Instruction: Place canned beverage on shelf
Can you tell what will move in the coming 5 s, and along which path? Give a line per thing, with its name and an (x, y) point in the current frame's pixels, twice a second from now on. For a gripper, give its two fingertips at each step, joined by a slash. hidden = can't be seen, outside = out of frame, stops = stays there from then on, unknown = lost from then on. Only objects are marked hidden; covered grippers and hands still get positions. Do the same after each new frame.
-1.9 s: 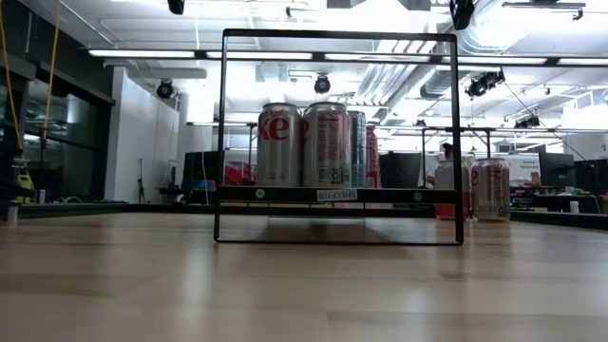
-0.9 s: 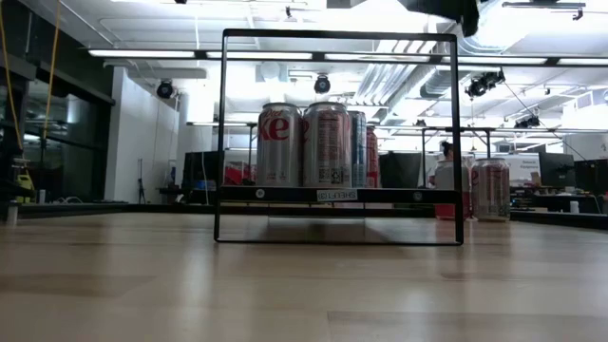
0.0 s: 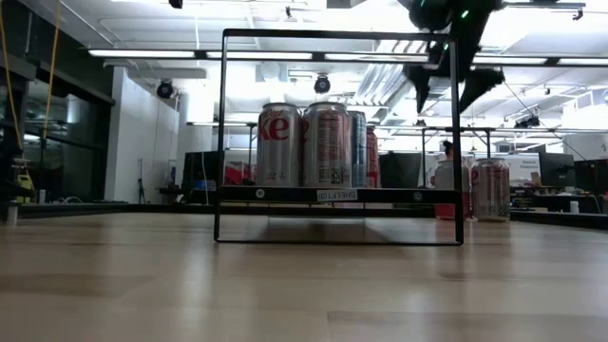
pink and white Spindrift can: (452, 190) (452, 190) (452, 190) (447, 169) (434, 117) (414, 90) (384, 102) (383, 132) stops
robot's right gripper: (419, 113)/(455, 114) (429, 159)/(465, 158) (429, 173)/(465, 172) (432, 181)/(465, 179) (424, 147)/(446, 147) (422, 29)/(429, 52) (381, 78)/(387, 94) (377, 112)/(384, 123) (372, 104)/(380, 121) (399, 56)/(395, 74) (468, 94)/(466, 96)

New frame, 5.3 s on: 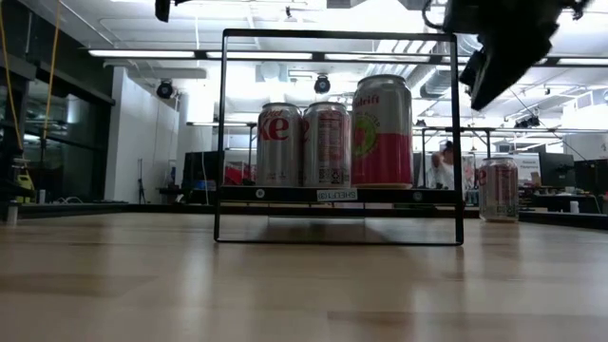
robot's right gripper: (475, 107)/(474, 109) (460, 110)/(460, 110) (454, 106)/(454, 106) (454, 106)/(454, 106) (454, 106)/(454, 106) (454, 106)/(454, 106) (454, 106)/(454, 106) (449, 108)/(449, 108) (449, 108)/(449, 108) (446, 106)/(446, 106) (440, 100)/(440, 100)

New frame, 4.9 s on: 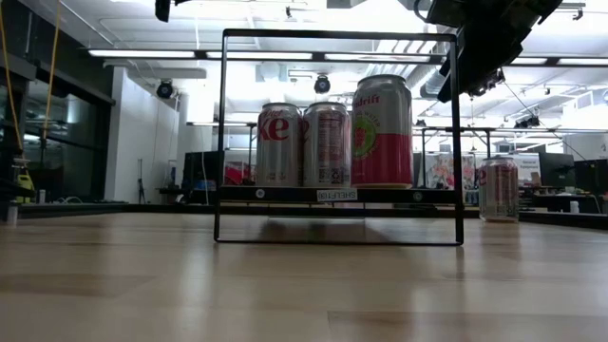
pink and white Spindrift can: (382, 132) (382, 132) (382, 132) (377, 132) (367, 132) (359, 132) (349, 133) (340, 134) (335, 134) (313, 133) (298, 133)
robot's right gripper: (440, 100)/(440, 101) (440, 100)/(440, 100) (444, 94)/(444, 94) (419, 121)/(419, 121) (391, 112)/(391, 112) (400, 138)/(400, 138) (375, 118)/(375, 118) (375, 107)/(375, 107) (382, 126)/(382, 126) (347, 129)/(347, 129) (330, 124)/(330, 124)

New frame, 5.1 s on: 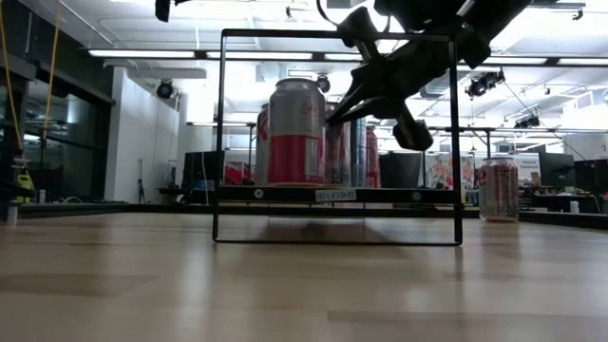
pink and white Spindrift can: (296, 133) (291, 132) (276, 132) stops
silver Diet Coke can: (498, 190) (498, 190) (498, 190) (498, 190) (498, 190) (498, 190) (498, 190) (498, 190) (498, 190) (478, 158) (453, 136)
robot's right gripper: (330, 123)/(330, 123) (324, 116)/(324, 116) (311, 110)/(311, 110) (356, 67)/(356, 67) (405, 23)/(405, 23) (416, 80)/(434, 91) (461, 142)/(498, 143) (476, 172)/(515, 169) (480, 184)/(514, 180) (467, 151)/(497, 153) (444, 108)/(470, 123)

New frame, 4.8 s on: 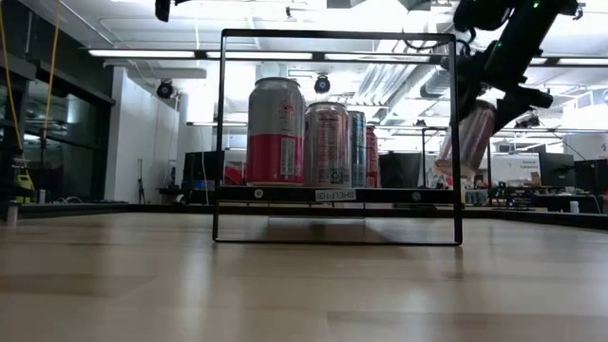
silver Diet Coke can: (466, 139) (433, 133) (400, 126) (386, 136) (375, 143) stops
robot's right gripper: (454, 127)/(481, 138) (415, 65)/(440, 85) (386, 113)/(412, 121) (371, 134)/(397, 139) (359, 130)/(388, 138) (386, 122)/(377, 123) (388, 125)/(366, 121) (384, 128)/(361, 126) (376, 131)/(373, 128) (370, 128)/(368, 127) (370, 128)/(368, 127)

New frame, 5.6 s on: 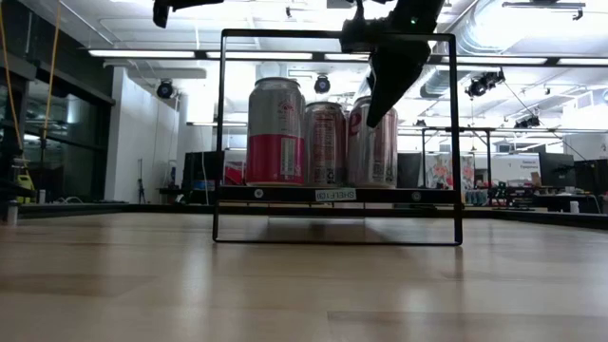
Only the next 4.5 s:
robot's left gripper: outside outside (223, 2)/(223, 2) (223, 1)/(223, 1) outside outside outside outside outside outside
robot's right gripper: (370, 125)/(368, 128) (371, 125)/(368, 128) (371, 114)/(367, 117) (374, 50)/(369, 64) outside/(403, 32) outside/(396, 27) outside/(391, 35) (382, 3)/(390, 38) (377, 12)/(395, 43) (375, 16)/(394, 47)

